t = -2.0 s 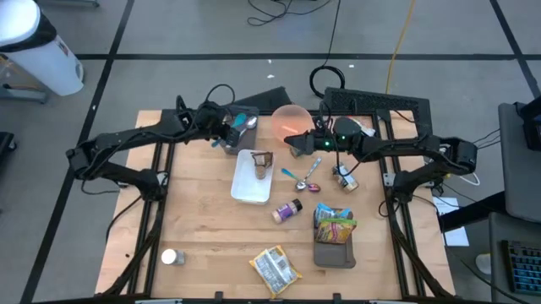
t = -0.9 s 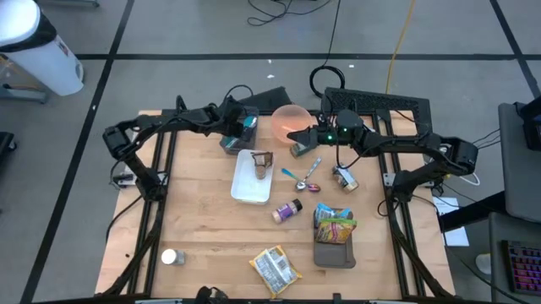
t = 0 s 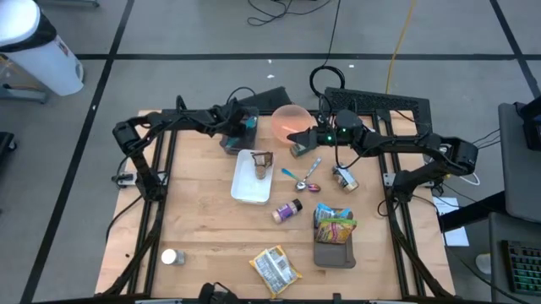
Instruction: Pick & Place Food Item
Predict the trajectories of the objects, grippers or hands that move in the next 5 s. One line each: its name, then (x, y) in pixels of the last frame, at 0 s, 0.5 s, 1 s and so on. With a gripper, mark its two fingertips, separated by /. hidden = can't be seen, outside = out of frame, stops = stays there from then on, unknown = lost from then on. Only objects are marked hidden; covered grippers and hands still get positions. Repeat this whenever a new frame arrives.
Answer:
robot's left gripper: (245, 131)/(246, 131) (243, 128)/(245, 129) (244, 129)/(245, 130) (244, 130)/(246, 131) (247, 133)/(249, 134) (248, 133)/(250, 134) (244, 109)/(246, 110) (212, 121)/(212, 122) (199, 146)/(199, 147) (220, 150)/(218, 151) (234, 151)/(233, 153)

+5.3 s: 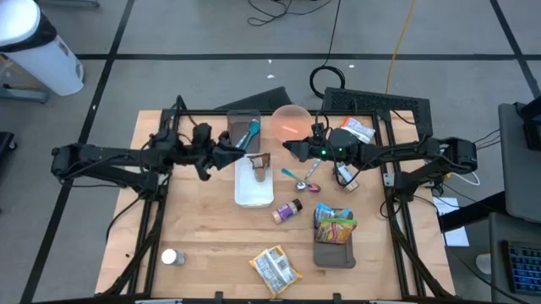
robot's left gripper: (246, 153)/(244, 155) (267, 162)/(258, 170) (275, 174)/(267, 183) (256, 191)/(252, 202) (252, 196)/(249, 207) (254, 188)/(250, 200) (252, 173)/(251, 185) (258, 154)/(259, 165) (258, 153)/(259, 164) (257, 154)/(258, 165) (255, 157)/(257, 168)
robot's right gripper: (282, 143)/(285, 142) (281, 148)/(284, 147) (279, 158)/(282, 156) (279, 161)/(281, 158) (283, 157)/(280, 153) (286, 156)/(282, 148) (298, 175)/(299, 162) (311, 178)/(311, 166) (312, 180)/(308, 168) (320, 194)/(316, 182) (325, 186)/(321, 173)

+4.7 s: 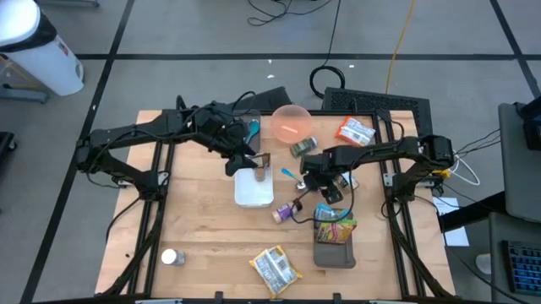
iridescent spoon: (302, 180) (302, 180) (302, 180) (302, 180) (302, 180) (302, 180) (302, 180) (299, 177) (300, 174) (299, 164) (295, 151)
robot's left gripper: (256, 155)/(258, 166) (255, 156)/(257, 168) (255, 156)/(258, 167) (255, 154)/(258, 165) (254, 148)/(258, 158) (254, 148)/(258, 158) (254, 148)/(258, 158) (254, 148)/(258, 158) (254, 148)/(258, 158) (254, 147)/(258, 158) (256, 142)/(260, 153)
robot's right gripper: (323, 193)/(318, 180) (324, 179)/(321, 165) (327, 184)/(322, 171) (326, 194)/(320, 182) (326, 197)/(320, 188) (322, 194)/(317, 186) (319, 192)/(315, 187) (316, 187)/(315, 187) (314, 182)/(314, 182) (318, 175)/(318, 175) (311, 161)/(311, 161)

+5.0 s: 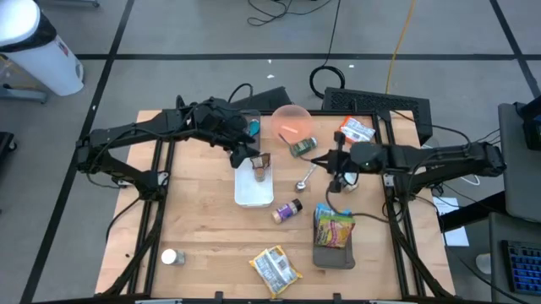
iridescent spoon: (295, 151) (283, 162) (280, 163) (279, 162) (278, 161) (277, 164) (279, 167) (282, 163) stops
robot's left gripper: (256, 142)/(260, 153) (262, 142)/(264, 155) (270, 151)/(271, 165) (268, 150)/(269, 163) (273, 149)/(271, 161) (269, 139)/(267, 141) (275, 151)/(274, 145) (276, 173)/(275, 168) (279, 167)/(277, 164) stops
robot's right gripper: (311, 161)/(311, 161) (304, 168)/(304, 168) (303, 164)/(303, 164) (300, 160)/(300, 160) (300, 159)/(300, 159) (301, 162)/(301, 162) (306, 164)/(306, 164) (306, 163)/(306, 163) stops

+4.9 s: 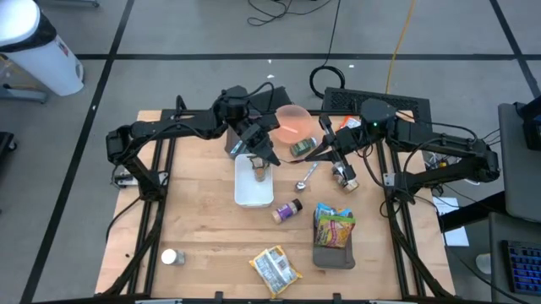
iridescent spoon: (282, 160) (282, 160) (282, 160) (281, 152) (273, 144) (256, 135) (238, 127) (233, 123) (247, 123) (248, 132) (243, 133)
robot's left gripper: (278, 166)/(277, 166) (277, 166)/(277, 166) (276, 167)/(276, 167) (276, 162)/(276, 162) (276, 144)/(276, 144) (256, 121)/(256, 121) (233, 120)/(234, 121) (235, 123)/(235, 123) (247, 123)/(247, 123) (251, 133)/(251, 133) (245, 132)/(246, 132)
robot's right gripper: (305, 159)/(305, 159) (305, 159)/(305, 159) (306, 160)/(305, 158) (306, 154)/(303, 143) (307, 140)/(304, 128) (305, 129)/(304, 119) (299, 129)/(298, 120) (301, 135)/(299, 129) stops

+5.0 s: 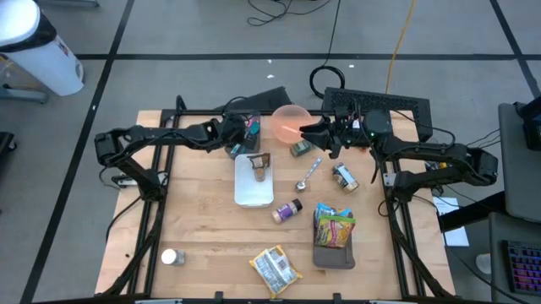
robot's left gripper: (245, 132)/(246, 132) (246, 131)/(246, 131) (248, 137)/(249, 138) (248, 139)/(249, 139) (247, 139)/(250, 140) (251, 130)/(254, 131) (241, 130)/(242, 133) (229, 132)/(227, 136) stops

